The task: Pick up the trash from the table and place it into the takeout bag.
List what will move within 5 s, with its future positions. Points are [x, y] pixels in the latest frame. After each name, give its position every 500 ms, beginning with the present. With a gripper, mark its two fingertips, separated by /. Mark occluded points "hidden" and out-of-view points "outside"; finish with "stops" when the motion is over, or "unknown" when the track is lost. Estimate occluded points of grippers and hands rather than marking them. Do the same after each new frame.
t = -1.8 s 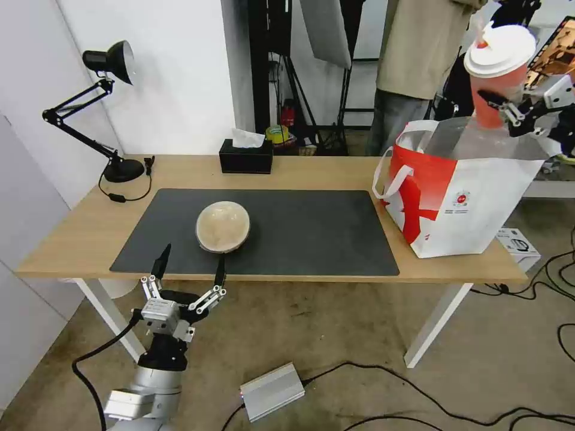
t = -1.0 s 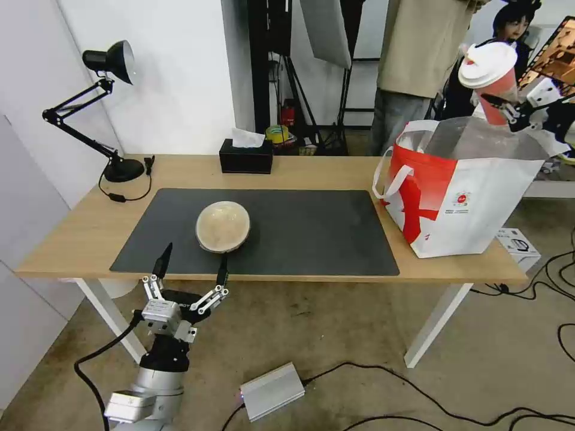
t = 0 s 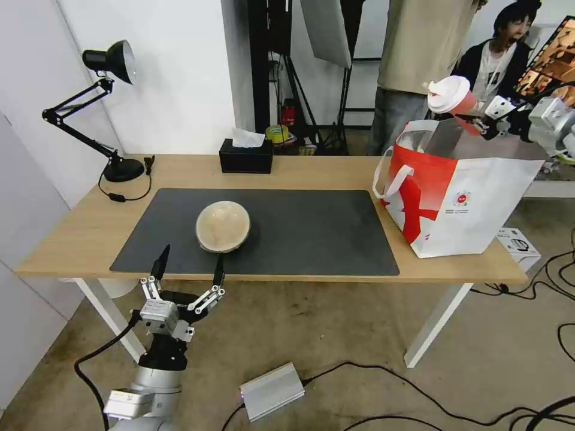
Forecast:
red paper cup with white lid: [458, 105] [462, 112] [465, 120] [464, 127] [452, 137] [453, 137] [455, 137] [460, 128] [462, 137] [462, 143] [447, 158]
robot's right gripper: [461, 111]/[460, 113] [467, 119]/[466, 120] [468, 131]/[467, 133] [470, 137]/[469, 138] [477, 126]/[464, 143] [486, 114]/[461, 148] [489, 98]/[462, 135] [498, 86]/[469, 125] [503, 105]/[475, 142] [515, 102]/[486, 139] [525, 86]/[492, 127]

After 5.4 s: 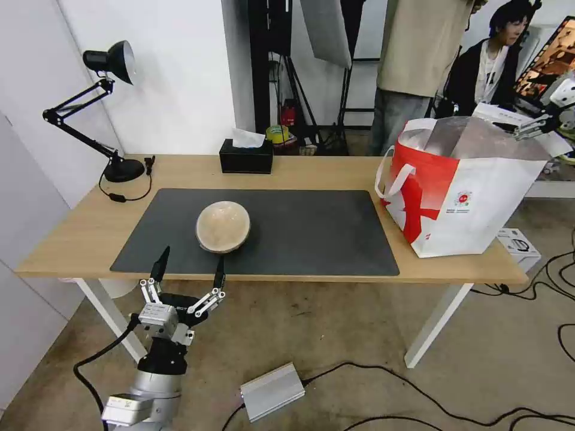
robot's right gripper: [532, 79]/[496, 122] [530, 64]/[484, 109] [512, 56]/[454, 91] [479, 109]/[425, 130] [449, 156]/[400, 173] [437, 189]/[388, 203] [429, 213]/[380, 229] [421, 232]/[372, 250] [415, 237]/[367, 255] stops

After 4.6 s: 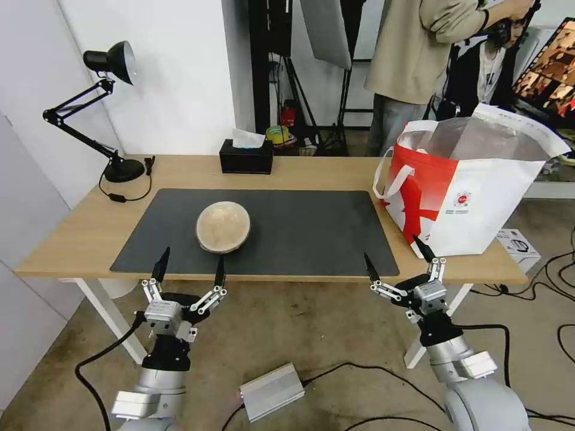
robot's left gripper: [167, 252]/[223, 258] [171, 248]/[226, 256] [172, 233]/[226, 246] [194, 232]/[240, 255] [209, 230]/[247, 255] [221, 222]/[255, 249] [233, 220]/[264, 248] [234, 220]/[263, 248] [220, 225]/[248, 251] [210, 227]/[238, 253] [207, 225]/[234, 252]

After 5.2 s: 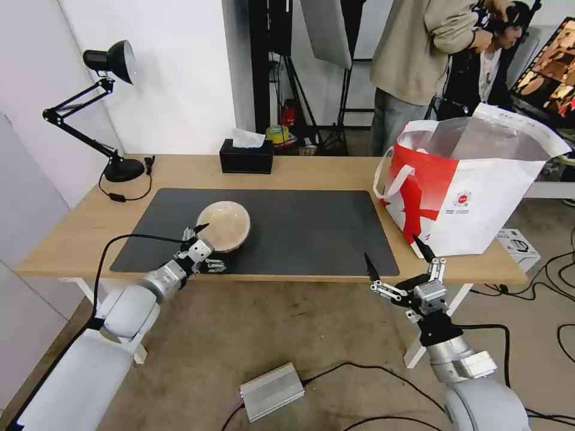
beige paper bowl: [223, 227] [223, 227] [221, 225] [213, 222] [210, 213] [208, 202] [218, 180] [245, 145] [280, 125] [315, 104] [340, 89]
robot's left gripper: [207, 225]/[232, 252] [207, 227]/[231, 254] [213, 229]/[229, 247] [220, 235]/[223, 239] [220, 237]/[220, 238] [216, 226]/[216, 227] [225, 187]/[226, 188] [255, 161]/[255, 161] [298, 140]/[298, 141] [323, 123]/[324, 124] [348, 108]/[349, 109]

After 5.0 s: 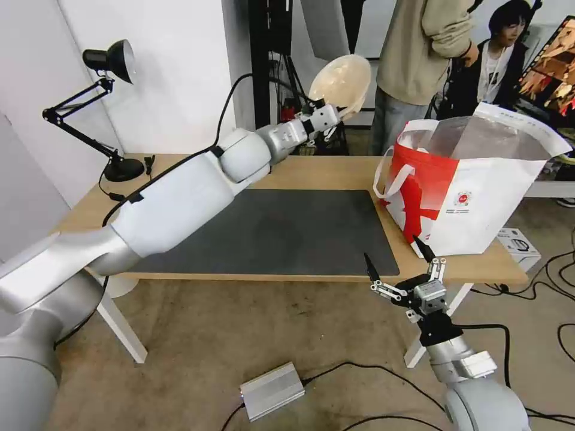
beige paper bowl: [340, 89] [373, 89] [402, 87] [425, 87] [434, 92] [430, 106] [427, 119] [426, 124] [424, 128] [426, 131] [429, 133]
robot's left gripper: [348, 108]/[349, 109] [375, 110]/[375, 111] [403, 111]/[403, 111] [423, 112]/[423, 112] [427, 117]/[427, 118] [422, 130]/[422, 131] [417, 144]/[417, 145] [413, 147]/[413, 148] [414, 145]/[410, 152] [417, 133]/[402, 157] [420, 127]/[399, 164]

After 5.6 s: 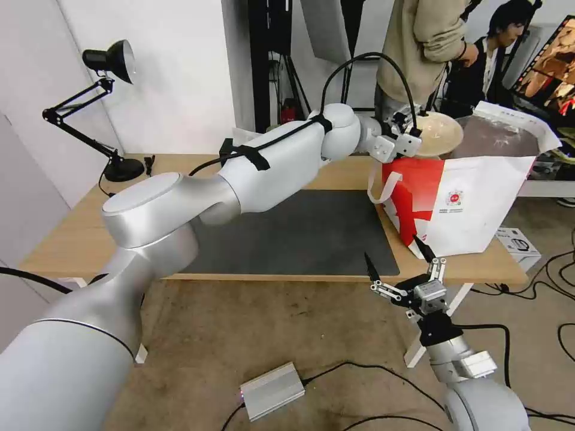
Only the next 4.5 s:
robot's left gripper: [426, 111]/[404, 151] [429, 83]/[411, 127] [430, 87]/[416, 131] [432, 71]/[421, 118] [408, 32]/[420, 82] [347, 30]/[383, 62] [297, 47]/[338, 68] [257, 71]/[300, 86] [218, 89]/[263, 103] [188, 115]/[235, 129]

